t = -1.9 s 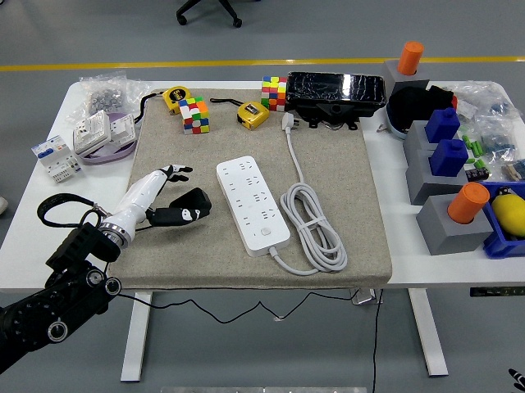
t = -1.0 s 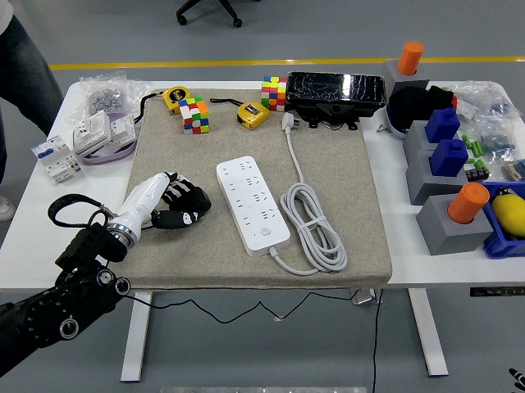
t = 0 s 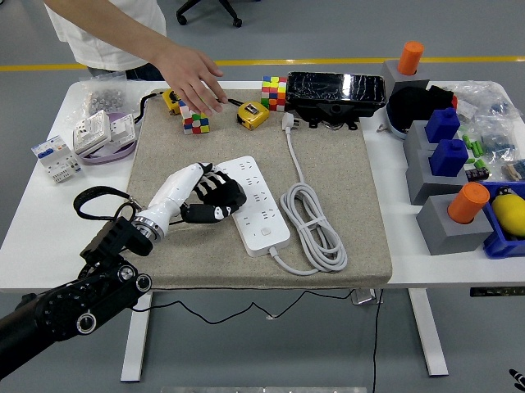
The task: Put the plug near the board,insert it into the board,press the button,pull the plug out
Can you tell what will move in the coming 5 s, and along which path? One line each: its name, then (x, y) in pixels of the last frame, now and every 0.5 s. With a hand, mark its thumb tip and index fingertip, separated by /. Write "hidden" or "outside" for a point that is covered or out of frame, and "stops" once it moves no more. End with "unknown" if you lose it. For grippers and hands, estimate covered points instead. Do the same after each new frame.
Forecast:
left robot hand: (236, 207)/(229, 180) (235, 210)/(228, 182) (233, 212)/(226, 184) (233, 213)/(226, 186) (243, 214)/(232, 172) (241, 214)/(229, 169) (235, 224)/(225, 192) (240, 225)/(227, 192) (253, 220)/(242, 187) (261, 219)/(249, 188) (288, 222)/(281, 190)
human hand: (221, 75)/(226, 101) (245, 119)/(242, 146) (256, 133)/(248, 162) (257, 134)/(249, 162) (256, 134)/(249, 162) (253, 137)/(249, 162) stops

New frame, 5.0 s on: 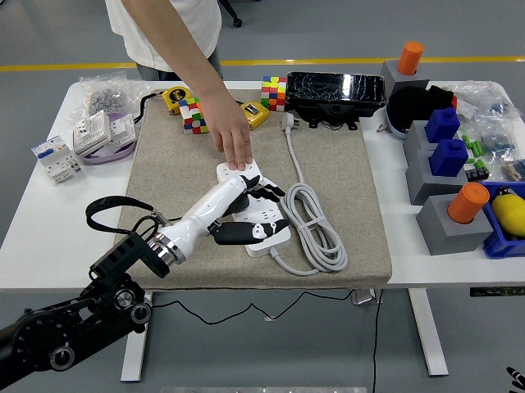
left robot hand: (288, 222)/(281, 190) (278, 255)/(279, 220) (270, 270)/(273, 231) (265, 271)/(268, 231) (277, 246)/(277, 213) (285, 217)/(282, 192) (284, 217)/(281, 196) (275, 247)/(273, 224) (270, 258)/(270, 227) (269, 256)/(269, 224) (271, 216)/(267, 191)

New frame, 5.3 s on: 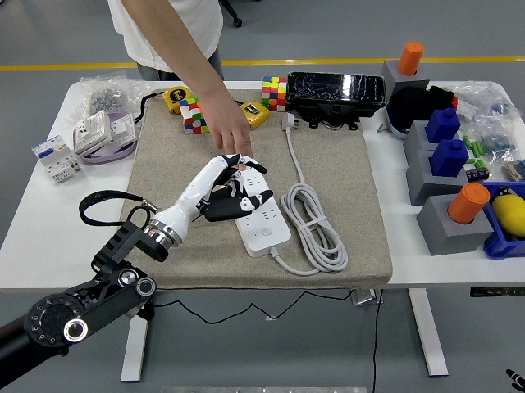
black power adapter plug: (228, 201) (228, 201) (228, 201) (229, 200) (221, 195) (211, 193) (200, 204) stops
left robot hand: (272, 192)/(267, 171) (260, 214)/(253, 160) (251, 216)/(241, 166) (244, 209)/(236, 179) (233, 203)/(223, 176) (222, 201)/(211, 172) (212, 212)/(205, 183) (209, 213)/(203, 165) (189, 159)/(169, 120) (150, 131)/(138, 118) (138, 127)/(127, 112)
human hand: (249, 138)/(250, 162) (249, 138)/(250, 162) (249, 138)/(250, 162) (249, 138)/(250, 162) (250, 134)/(249, 161) (226, 109)/(222, 135) (98, 1)/(95, 5) (130, 14)/(139, 20) (3, 12)/(5, 25) outside outside

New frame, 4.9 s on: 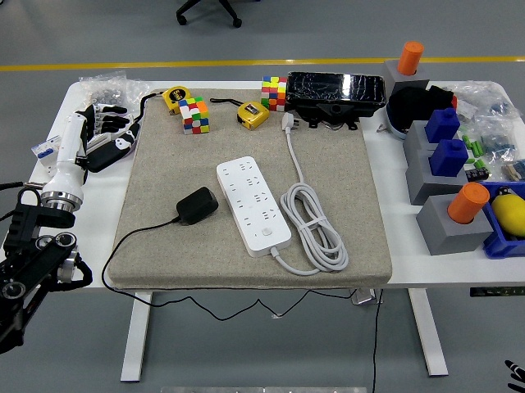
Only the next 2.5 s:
left robot hand: (138, 125)/(126, 111) (143, 133)/(133, 118) (150, 146)/(141, 131) (155, 164)/(147, 151) (155, 190)/(149, 177) (150, 205)/(144, 192)
right robot hand: (523, 384)/(505, 362) (523, 386)/(505, 363) (523, 389)/(504, 376) (523, 391)/(503, 389) outside outside

